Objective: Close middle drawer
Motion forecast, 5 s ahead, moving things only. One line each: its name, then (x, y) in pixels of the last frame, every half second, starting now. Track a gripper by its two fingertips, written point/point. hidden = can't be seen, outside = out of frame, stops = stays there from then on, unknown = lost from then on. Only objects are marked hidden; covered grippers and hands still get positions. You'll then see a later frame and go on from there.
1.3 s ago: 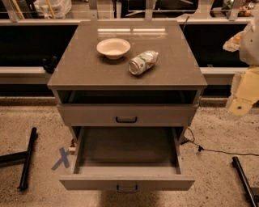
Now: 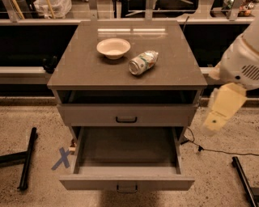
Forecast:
robot gripper: (208, 134)/(205, 126) (198, 146)/(194, 139) (187, 158)/(183, 152) (176, 172)/(172, 167) (162, 187)/(160, 184) (149, 202)/(147, 201) (142, 205)/(140, 205) (142, 205)/(141, 205) (148, 205)/(147, 205) (150, 205)/(148, 205) (151, 205)/(149, 205)

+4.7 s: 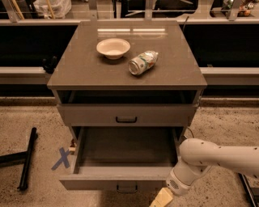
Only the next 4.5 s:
gray drawer with black handle: (127, 159) (127, 159) (127, 159) (127, 153) (127, 150) (127, 145) (127, 139) (127, 135) stops
robot gripper: (150, 205)/(149, 205) (151, 205)/(149, 205) (156, 203)/(154, 198) (156, 187)/(154, 181) (155, 180)/(153, 174) (155, 173)/(153, 167) (154, 166)/(153, 161) (154, 158)/(153, 153) (153, 147)/(152, 142) (153, 147)/(153, 142)

